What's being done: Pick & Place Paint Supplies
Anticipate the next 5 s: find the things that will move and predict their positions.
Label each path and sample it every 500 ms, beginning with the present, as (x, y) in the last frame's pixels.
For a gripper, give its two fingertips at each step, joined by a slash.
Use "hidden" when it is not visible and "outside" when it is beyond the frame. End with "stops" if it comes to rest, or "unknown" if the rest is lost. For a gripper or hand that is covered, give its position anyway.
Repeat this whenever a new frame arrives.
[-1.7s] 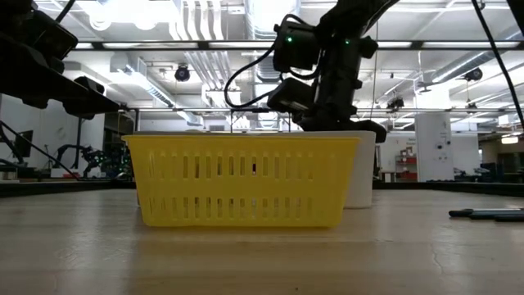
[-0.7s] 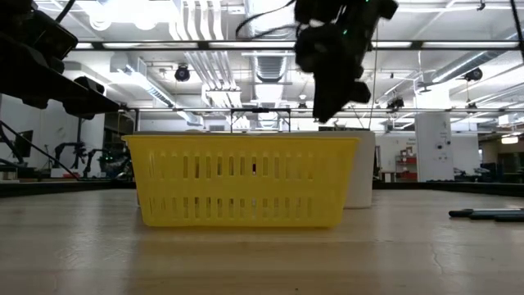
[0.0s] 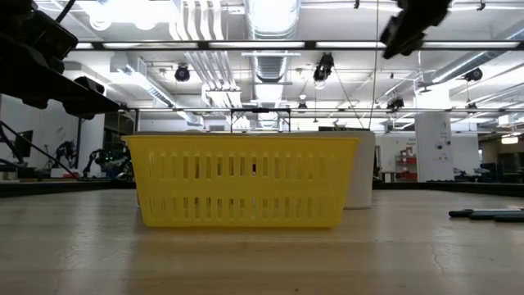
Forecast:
black paintbrush: (508, 212) (508, 212) (508, 212) (508, 212) (508, 212) (508, 212) (508, 212) (506, 212) (503, 211) (500, 210) (496, 209)
robot's right gripper: (391, 49)/(386, 57) (484, 84)/(474, 94) outside outside outside outside outside outside outside outside outside

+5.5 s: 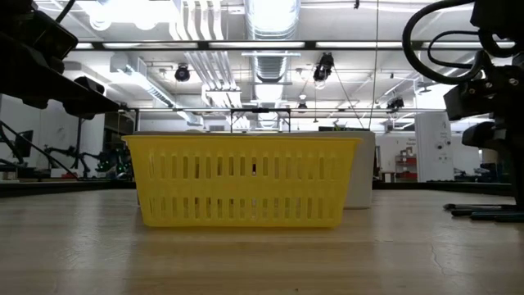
black paintbrush: (493, 207) (449, 145) (404, 82) (368, 92) (337, 116) hidden hidden hidden hidden hidden hidden
robot's right gripper: outside (511, 152)/(510, 153) (406, 74)/(406, 75) (352, 82)/(352, 83) (329, 116)/(330, 116) (319, 145)/(320, 146) (311, 173)/(312, 173) (308, 173)/(315, 175) (309, 103)/(313, 107) (365, 49)/(363, 54) (466, 90)/(459, 96)

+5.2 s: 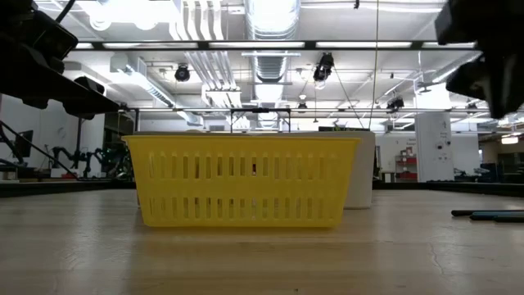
long dark paintbrush: (510, 213) (510, 213) (510, 213) (509, 213) (503, 211) (491, 188) (436, 112) (370, 78) (342, 105) hidden hidden
robot's right gripper: (510, 110)/(500, 116) outside outside outside outside outside (462, 115)/(462, 115) (370, 74)/(370, 75) (339, 111)/(340, 112) (325, 140)/(326, 141) (321, 170)/(322, 171)

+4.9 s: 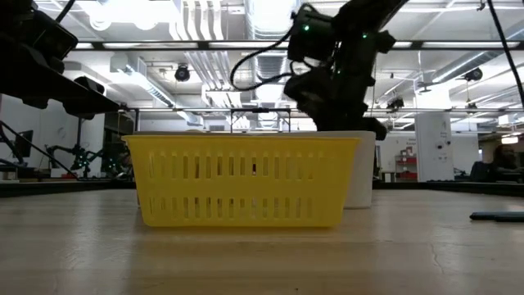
robot's right gripper: (323, 164)/(324, 164) (316, 172)/(322, 174) (311, 158)/(316, 161) (319, 98)/(321, 102) (395, 52)/(391, 57) (515, 62)/(504, 70) outside outside outside outside outside

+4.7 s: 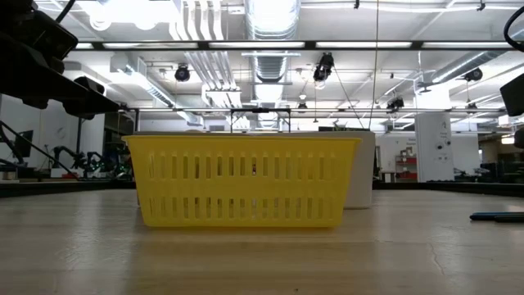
blue-handled paintbrush: (519, 215) (512, 211) (512, 211) (486, 128) (439, 71) (366, 76) (337, 109) hidden hidden hidden hidden
robot's right gripper: outside outside outside outside (459, 72)/(459, 72) (379, 74)/(379, 74) (340, 106)/(340, 106) (334, 144)/(334, 144) (332, 170)/(332, 170) (326, 168)/(332, 171) (314, 137)/(319, 141)

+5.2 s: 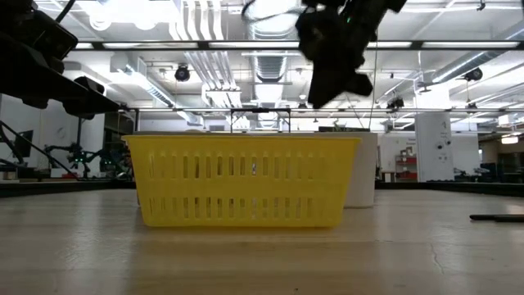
slim black paintbrush: (514, 218) (514, 218) (514, 218) (514, 218) (514, 218) (514, 218) (517, 217) (512, 215) (502, 212) (498, 211) (497, 211)
robot's right gripper: (311, 105)/(315, 109) (342, 29)/(341, 36) (433, 45)/(426, 52) (484, 94)/(476, 101) (518, 138)/(507, 146) outside/(518, 172) outside/(518, 209) (522, 222)/(512, 222) (506, 222)/(495, 219) (502, 221)/(501, 221) (505, 190)/(505, 190)

